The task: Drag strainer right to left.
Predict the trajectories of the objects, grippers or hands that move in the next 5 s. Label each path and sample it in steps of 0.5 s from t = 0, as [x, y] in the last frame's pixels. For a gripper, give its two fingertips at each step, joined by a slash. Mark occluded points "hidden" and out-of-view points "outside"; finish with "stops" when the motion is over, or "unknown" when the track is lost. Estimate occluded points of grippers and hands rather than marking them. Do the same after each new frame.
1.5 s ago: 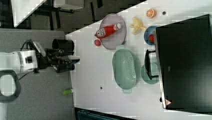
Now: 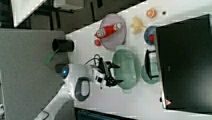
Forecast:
green oval strainer: [124, 69] [124, 70] [124, 70] [120, 71] [115, 72] [110, 73] [102, 74] [95, 74] [91, 73] [88, 73] [87, 73]
black robot gripper: [120, 67]/[124, 81] [122, 67]/[125, 80] [124, 67]/[126, 80] [121, 68]/[122, 80] [115, 68]/[115, 81] [108, 69]/[108, 81] [101, 70]/[102, 81] [95, 70]/[96, 80] [91, 69]/[92, 80] [88, 68]/[88, 79] [90, 73]/[90, 84]

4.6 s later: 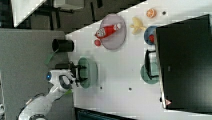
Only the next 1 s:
black robot gripper: [87, 68]/[88, 79] [89, 73]/[89, 84] [68, 60]/[70, 74]

